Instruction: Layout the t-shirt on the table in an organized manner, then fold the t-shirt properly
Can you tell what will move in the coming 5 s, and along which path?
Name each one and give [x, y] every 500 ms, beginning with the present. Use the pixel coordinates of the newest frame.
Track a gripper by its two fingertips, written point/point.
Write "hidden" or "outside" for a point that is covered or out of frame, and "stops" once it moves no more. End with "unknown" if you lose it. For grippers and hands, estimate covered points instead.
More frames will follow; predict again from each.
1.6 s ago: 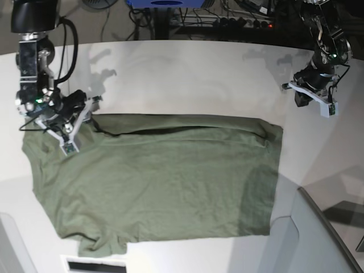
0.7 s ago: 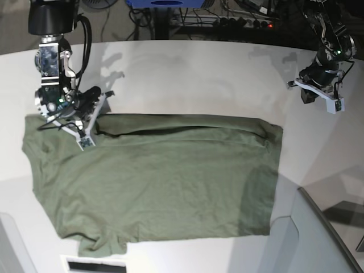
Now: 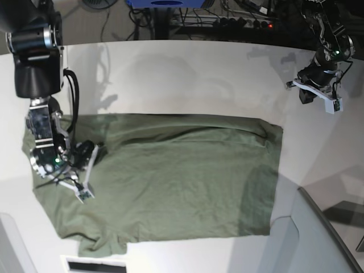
robot's left gripper: [304, 101]/[304, 102] [303, 100]/[303, 100] [307, 99]/[298, 102] [308, 100]/[298, 102] [311, 99]/[301, 102] [310, 99]/[301, 102] [310, 99]/[301, 102] [310, 100]/[301, 103] [293, 100]/[284, 104] [298, 108]/[282, 119] [285, 121]/[271, 133]
robot's right gripper: [91, 166]/[90, 167] [110, 184]/[97, 192] [34, 159]/[18, 141] [35, 129]/[30, 107] [32, 138]/[30, 117] [30, 132]/[28, 119] [29, 134]/[29, 124] [32, 127]/[32, 125] [33, 126]/[33, 125] stops

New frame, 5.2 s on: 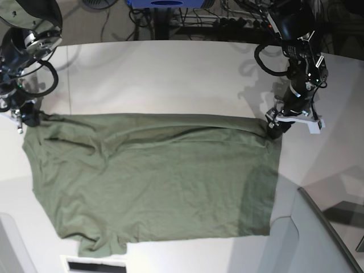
green t-shirt: [151, 179] [151, 179] [151, 179] [151, 179] [151, 181] [151, 183] [150, 185] [152, 175] [153, 159] [153, 144] [153, 135]
robot's left gripper: [286, 123]/[273, 134] [282, 130]/[270, 142] [282, 130]/[270, 142] [280, 130]/[275, 135] [277, 130]/[277, 130] [285, 143]/[285, 144] [288, 151]/[287, 152] [286, 128]/[286, 129] [286, 106]/[285, 107] [290, 91]/[289, 91] [291, 81]/[291, 82]
robot's right gripper: [34, 125]/[34, 125] [32, 125]/[32, 124] [32, 125]/[32, 124] [32, 125]/[32, 124] [36, 127]/[36, 126] [21, 148]/[21, 148] [16, 151]/[16, 151] [19, 138]/[19, 137] [21, 114]/[21, 113] [21, 98]/[21, 97] [20, 85]/[20, 84]

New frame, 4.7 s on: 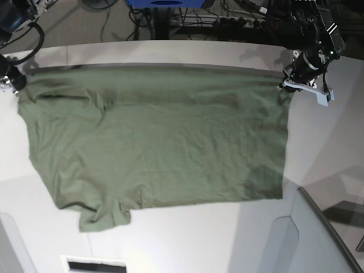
green t-shirt: [153, 139] [153, 133] [153, 126] [154, 125] [155, 125] [155, 125] [155, 125] [155, 125] [154, 125] [155, 124] [158, 123]
robot's left gripper: [290, 88]/[289, 88] [291, 74]/[290, 75] [292, 76]/[291, 76] [304, 71]/[286, 83] [345, 94]/[326, 111] [333, 116]/[332, 116] [335, 115]/[334, 115] [335, 113]/[335, 113] [334, 113]/[334, 113] [326, 116]/[326, 116] [324, 115]/[324, 115]
robot's right gripper: [22, 92]/[21, 91] [20, 80]/[20, 79] [22, 78]/[22, 77] [15, 81]/[11, 71] [11, 136]/[3, 129] [35, 164]/[25, 159] [43, 155]/[33, 151] [41, 153]/[41, 152] [34, 159]/[34, 158] [34, 145]/[33, 145] [43, 131]/[29, 126]

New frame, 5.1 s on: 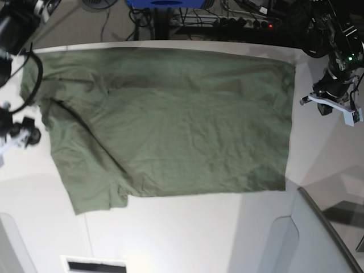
robot's left gripper: [323, 112]/[323, 112] [324, 111]/[324, 111] [324, 111]/[324, 111] [324, 111]/[324, 112] [324, 112]/[324, 112] [324, 113]/[324, 113] [329, 135]/[316, 143] [305, 130]/[288, 142] [287, 137]/[287, 137] [290, 140]/[289, 140] [288, 128]/[287, 129]
robot's right gripper: [41, 144]/[26, 139] [66, 164]/[52, 159] [57, 167]/[44, 161] [63, 167]/[50, 161] [61, 164]/[51, 158] [56, 158]/[55, 157] [54, 178]/[53, 178] stops

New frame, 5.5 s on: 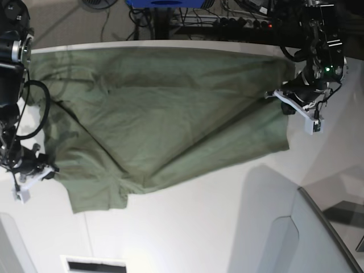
green t-shirt: [152, 117] [152, 117] [152, 117] [152, 117] [152, 117] [153, 119] [154, 121] [158, 126] stops
robot's left gripper: [286, 111]/[285, 111] [324, 133]/[300, 140] [308, 147]/[288, 156] [303, 139]/[284, 149] [296, 144]/[275, 152] [285, 146]/[285, 146] [288, 166]/[288, 166] [297, 193]/[296, 193] [289, 193]/[288, 193] [289, 186]/[288, 186] [290, 179]/[289, 179]
robot's right gripper: [55, 178]/[54, 177] [55, 178]/[54, 178] [54, 178]/[53, 178] [53, 178]/[52, 178] [54, 178]/[53, 178] [54, 178]/[53, 178] [55, 182]/[54, 182] [46, 194]/[45, 194] [57, 194]/[56, 194] [58, 189]/[57, 189] [62, 184]/[61, 184]

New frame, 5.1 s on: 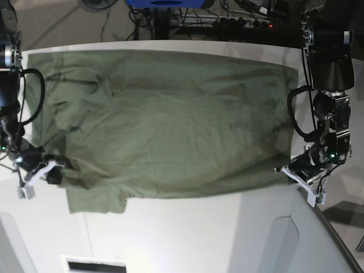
green t-shirt: [158, 126] [156, 125] [157, 117] [156, 110] [156, 106] stops
robot's left gripper: [293, 179]/[292, 179] [292, 174]/[291, 174] [302, 164]/[302, 164] [301, 159]/[300, 159] [299, 130]/[299, 130] [298, 129]/[297, 130] [296, 129]/[295, 129] [296, 129]/[295, 129] [296, 129]/[295, 130] [296, 132]/[296, 132] [296, 132]/[296, 133]
robot's right gripper: [61, 184]/[60, 184] [49, 183]/[48, 183] [47, 180]/[47, 180] [40, 173]/[39, 173] [43, 154]/[42, 153] [52, 164]/[38, 164] [67, 166]/[52, 168] [74, 159]/[59, 160] [69, 164]/[67, 164] [63, 171]/[62, 172] [67, 163]/[54, 167]

